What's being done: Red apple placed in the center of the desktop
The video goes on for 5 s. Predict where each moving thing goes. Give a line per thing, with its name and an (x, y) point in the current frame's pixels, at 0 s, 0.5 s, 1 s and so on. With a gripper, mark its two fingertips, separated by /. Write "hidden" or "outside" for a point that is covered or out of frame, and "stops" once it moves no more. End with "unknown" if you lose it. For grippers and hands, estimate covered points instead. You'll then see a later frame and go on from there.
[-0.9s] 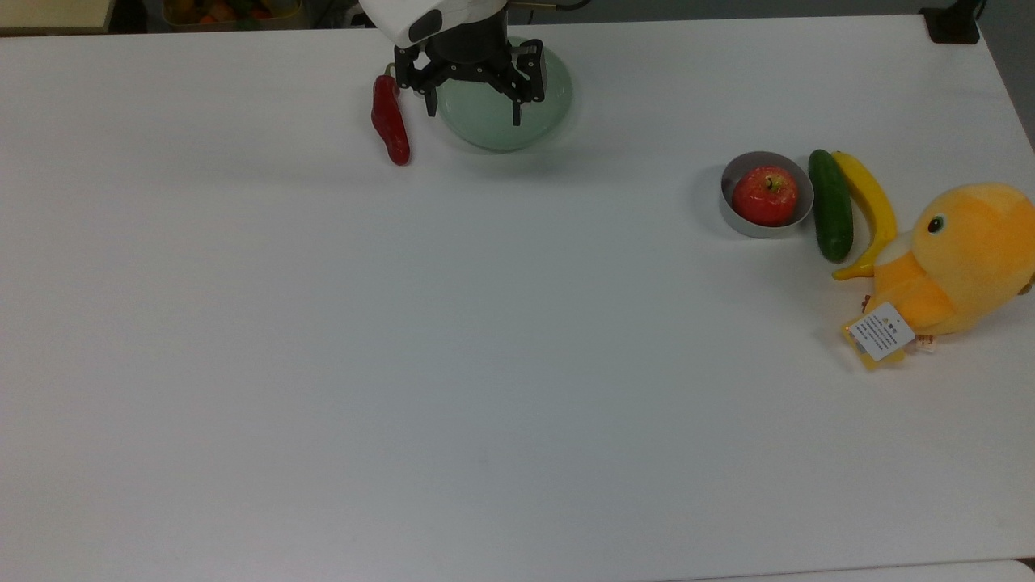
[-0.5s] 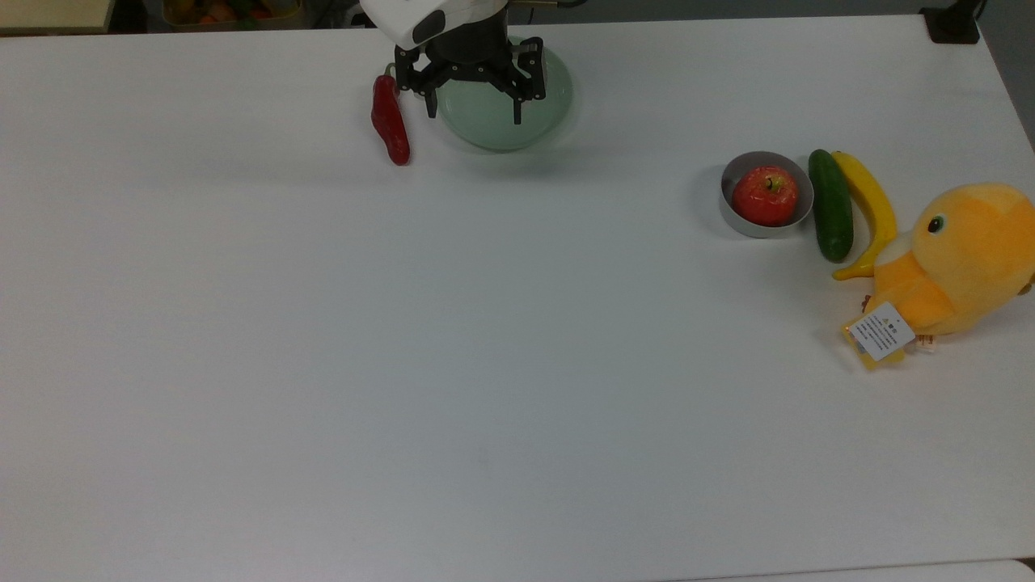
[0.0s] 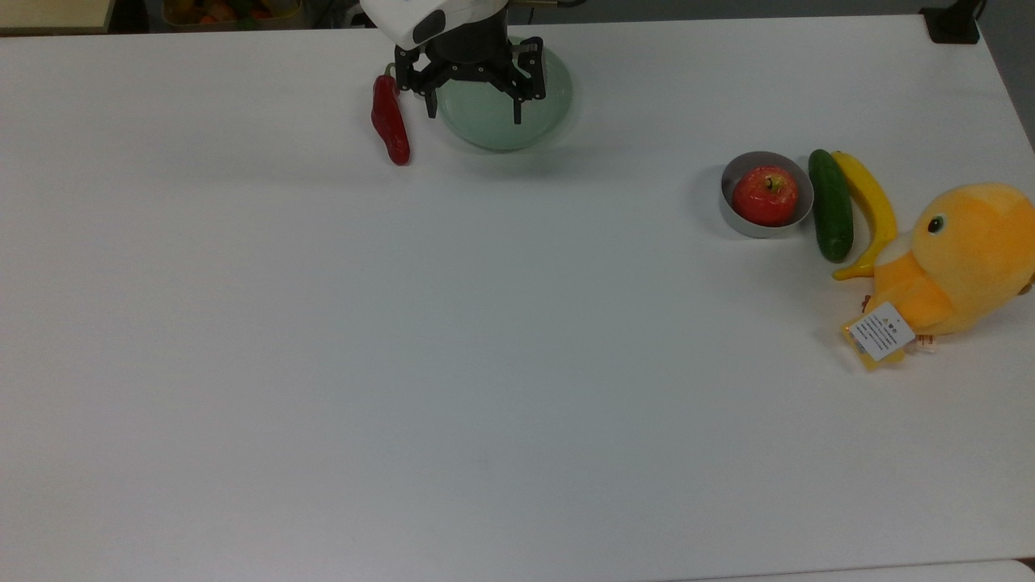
red apple: (767, 196) (767, 196) (767, 196) (767, 196) (767, 196) (767, 196) (767, 196) (771, 199) (732, 174) (617, 183) (477, 193)
gripper: (435, 111)/(513, 118) (474, 137)/(553, 140) (603, 132)/(681, 138) (727, 125)/(804, 122) (741, 171)/(814, 170) (741, 186)/(810, 185) (743, 202)/(812, 201) (752, 207)/(802, 207) (733, 170)/(794, 171) (597, 182)/(654, 189) (433, 187)/(489, 198)

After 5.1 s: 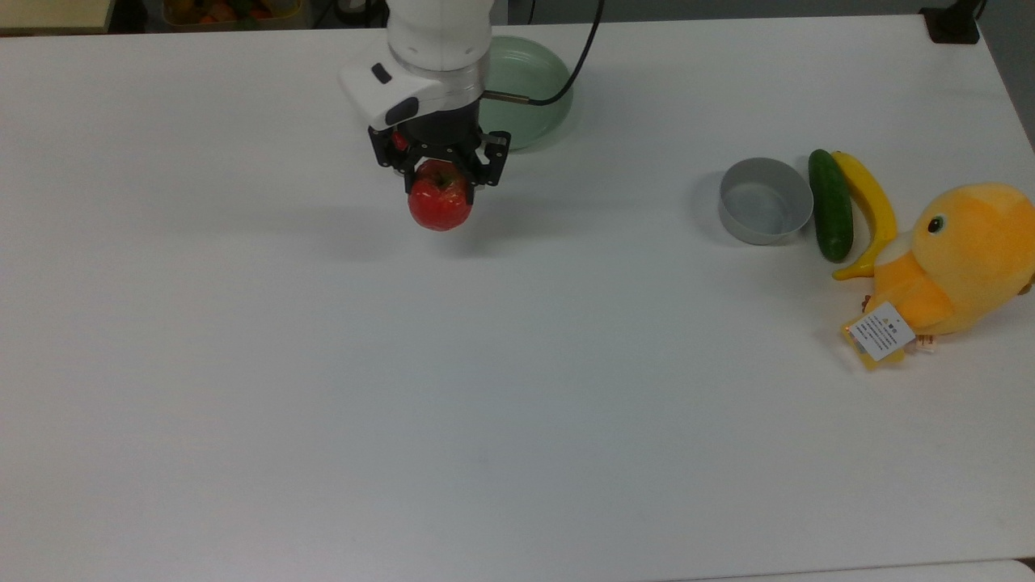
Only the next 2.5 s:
red apple: (440, 196) (438, 201) (448, 229) (448, 239) stops
gripper: (411, 187)/(466, 198) (410, 195)/(462, 205) (421, 231)/(472, 239) (412, 228)/(482, 240) (396, 166)/(474, 180) (417, 97)/(496, 108)

